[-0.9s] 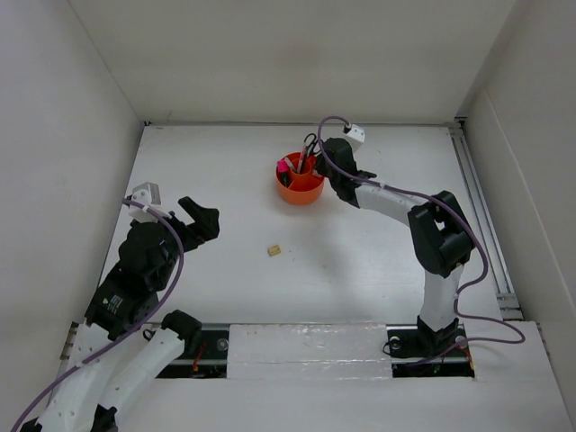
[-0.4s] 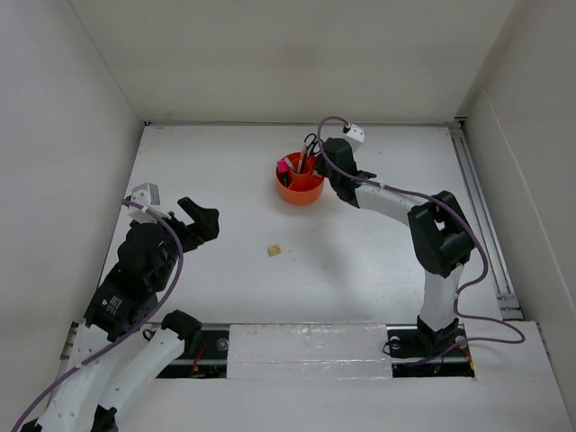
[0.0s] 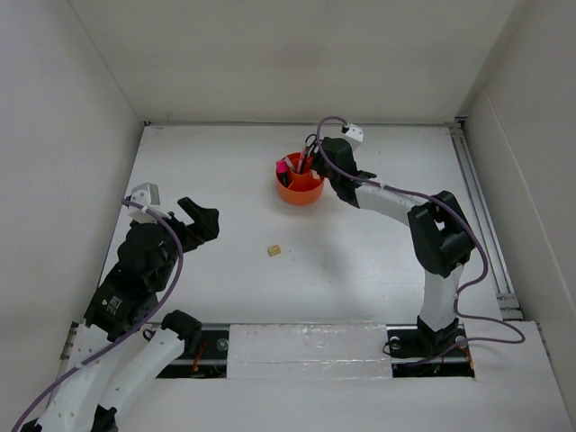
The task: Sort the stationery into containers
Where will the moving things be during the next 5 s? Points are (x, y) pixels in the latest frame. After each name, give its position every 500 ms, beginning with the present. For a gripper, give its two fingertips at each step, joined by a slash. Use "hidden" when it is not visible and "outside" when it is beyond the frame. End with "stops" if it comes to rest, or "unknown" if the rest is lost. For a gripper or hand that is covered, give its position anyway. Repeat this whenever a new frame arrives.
robot's left gripper: (184, 221)/(216, 210) (183, 221)/(215, 210) (182, 221)/(214, 209) (179, 222)/(211, 209) (177, 222)/(208, 209) stops
robot's right gripper: (314, 156)/(326, 161) (309, 151)/(336, 160) (295, 183)/(326, 191) (251, 237)/(278, 251) (272, 243)/(295, 258) (268, 237)/(289, 253) (270, 243)/(282, 253) (273, 247)/(279, 251) (284, 238)/(291, 241) (317, 185)/(322, 190) (308, 181)/(312, 187)

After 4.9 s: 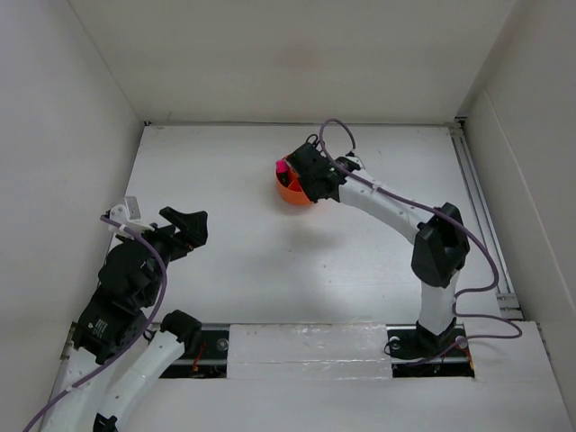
robot's left gripper: (174, 224)/(204, 211) (174, 224)/(205, 212) (175, 223)/(205, 212) (176, 224)/(206, 213) (176, 223)/(207, 213) (176, 223)/(206, 213) (176, 223)/(206, 213) (173, 224)/(204, 213) (155, 234)/(183, 216) (137, 243)/(160, 223) unknown
robot's right gripper: (308, 181)/(312, 187) (308, 179)/(311, 185) (309, 180)/(312, 187) (307, 181)/(310, 187) (306, 179)/(308, 185) (305, 179)/(310, 188) (307, 177)/(311, 185) (310, 160)/(316, 168) (380, 163)/(409, 175) (426, 222)/(456, 226) unknown

